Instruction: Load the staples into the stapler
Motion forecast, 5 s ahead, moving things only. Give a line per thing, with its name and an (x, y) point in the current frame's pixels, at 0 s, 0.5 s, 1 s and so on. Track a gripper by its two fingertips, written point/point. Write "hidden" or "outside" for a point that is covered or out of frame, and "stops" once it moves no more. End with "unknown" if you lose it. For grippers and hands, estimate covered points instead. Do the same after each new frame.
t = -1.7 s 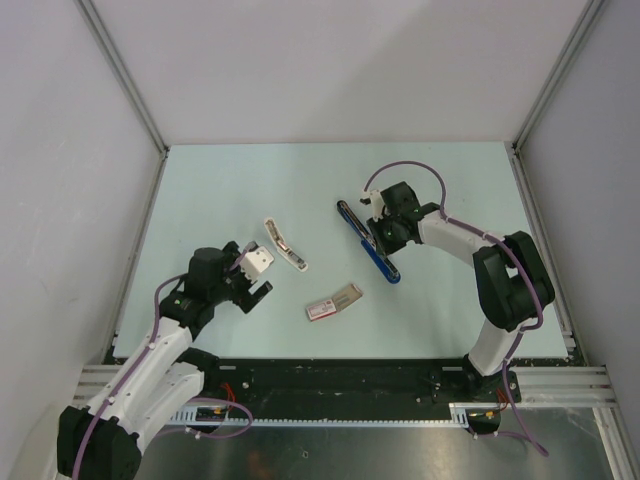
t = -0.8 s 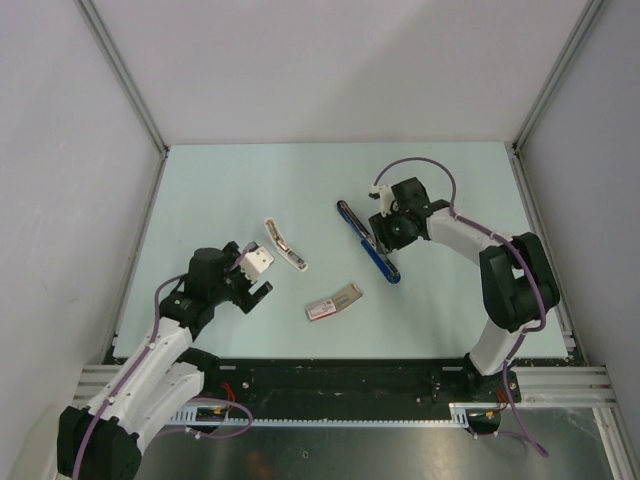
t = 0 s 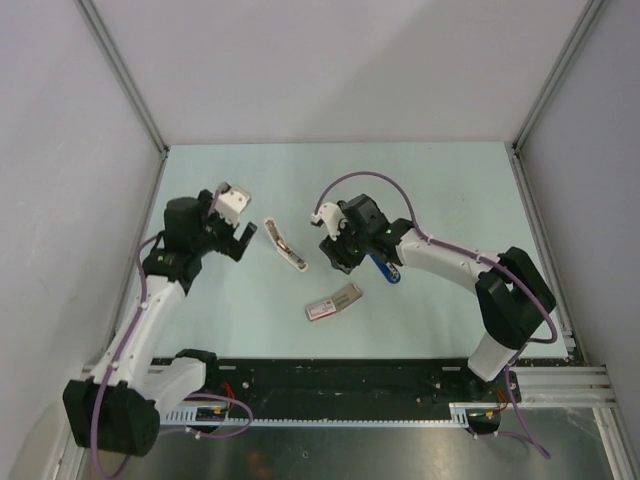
small white stapler: (285, 245) (285, 245) (285, 245) (285, 245) (285, 245) (286, 246) (288, 249) (288, 250) (289, 252) (290, 255) (291, 258)
robot's left gripper: (220, 216)/(249, 237) (225, 203)/(254, 213) (233, 213)/(260, 218) (235, 213)/(262, 218) (236, 221)/(263, 226) (241, 222)/(268, 228) (247, 225)/(274, 231) (246, 226)/(272, 233) (210, 217)/(239, 225) (208, 235)/(237, 250) (215, 242)/(242, 259)
robot's right gripper: (334, 265)/(342, 252) (296, 253)/(304, 243) (292, 261)/(299, 252) (297, 264)/(302, 257) (298, 264)/(302, 259) (298, 264)/(302, 259) (298, 264)/(302, 259) (298, 263)/(303, 258) (297, 264)/(302, 258) (292, 269)/(298, 261) (292, 267)/(298, 258)

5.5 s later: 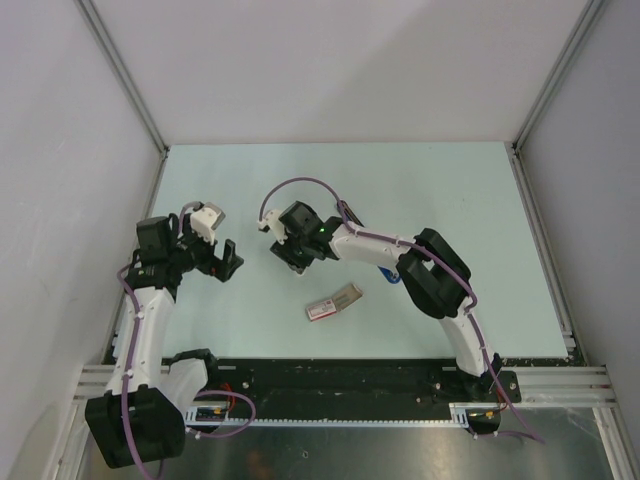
robot's left gripper: (216, 242)/(242, 260) (218, 243)/(244, 261) (218, 245)/(244, 262) (216, 245)/(242, 260) (226, 213)/(250, 230) (252, 207)/(273, 227) (274, 197)/(293, 218) (297, 188)/(315, 205) (305, 182)/(324, 197) (312, 184)/(332, 195) (313, 184)/(333, 194)
robot's right gripper: (292, 268)/(299, 257) (289, 269)/(299, 253) (285, 253)/(307, 233) (298, 229)/(326, 216) (307, 217)/(336, 207) (309, 214)/(338, 205) (327, 209)/(356, 197) (359, 225)/(386, 208) (373, 218)/(401, 201) (375, 230)/(398, 214) (363, 248)/(383, 229)

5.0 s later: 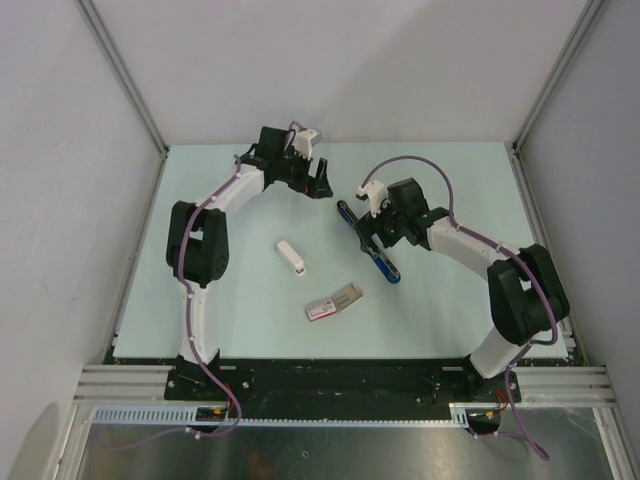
robot's left gripper: (313, 184)/(333, 194) (313, 185)/(333, 195) (313, 191)/(333, 199) (313, 192)/(332, 200) (313, 192)/(333, 200) (313, 191)/(333, 199) (316, 192)/(336, 198) (318, 192)/(338, 197) (320, 193)/(340, 198) (327, 198)/(347, 202) (329, 200)/(349, 204)
robot's right gripper: (363, 248)/(383, 229) (375, 251)/(394, 232) (376, 264)/(392, 242) (379, 271)/(394, 248) (382, 268)/(398, 246) (385, 264)/(400, 244) (386, 260)/(397, 245) (385, 264)/(393, 252) stops

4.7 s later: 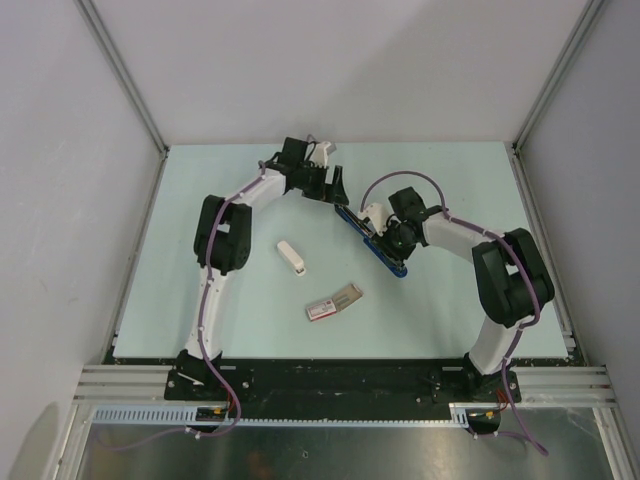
robot's left gripper: (329, 199)/(349, 203) (331, 199)/(351, 203) (335, 201)/(354, 205) (338, 204)/(357, 207) (333, 208)/(354, 209) (333, 207)/(355, 208) (334, 202)/(356, 202) (339, 194)/(359, 194) (342, 192)/(363, 193) (351, 191)/(371, 193) (357, 192)/(378, 194)

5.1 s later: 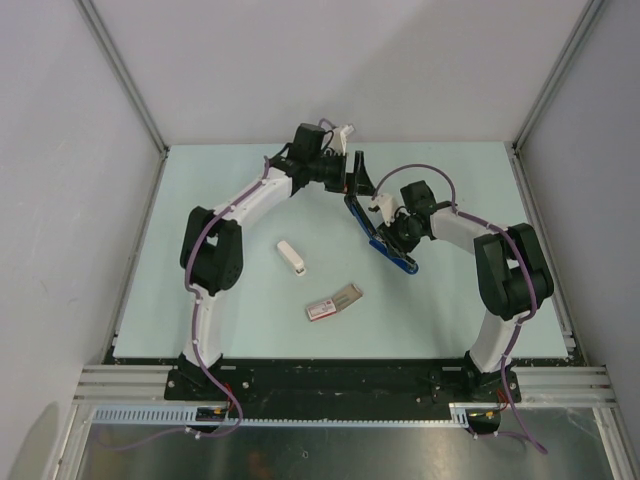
robot's left gripper: (357, 192)/(378, 194) (358, 191)/(379, 194) (346, 180)/(367, 181) (342, 188)/(362, 188) (343, 191)/(364, 191) (346, 194)/(366, 194) (348, 195)/(369, 196) (355, 199)/(376, 200) (362, 203)/(382, 205) (364, 201)/(385, 203) (367, 203)/(388, 205)
robot's right gripper: (391, 255)/(397, 248) (391, 255)/(397, 248) (392, 254)/(398, 248) (392, 256)/(401, 246) (398, 257)/(408, 246) (404, 259)/(412, 249) (406, 262)/(412, 253) (407, 265)/(413, 258) stops

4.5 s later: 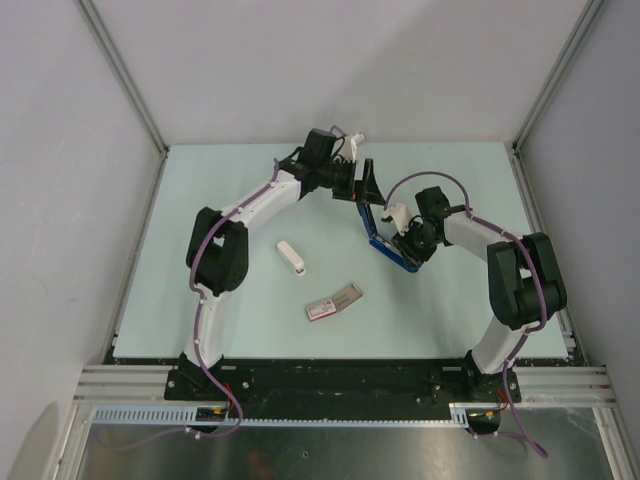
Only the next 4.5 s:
blue stapler: (384, 239) (384, 239) (385, 239) (385, 239) (385, 239) (388, 241) (390, 242) (391, 243) (392, 246) (391, 250)
robot's left gripper: (364, 201)/(385, 203) (367, 203)/(388, 205) (368, 202)/(389, 204) (360, 189)/(382, 191) (356, 193)/(375, 191) (369, 207)/(385, 202) (365, 204)/(379, 199) (305, 200)/(318, 191) (282, 203)/(294, 193) (278, 207)/(290, 198)

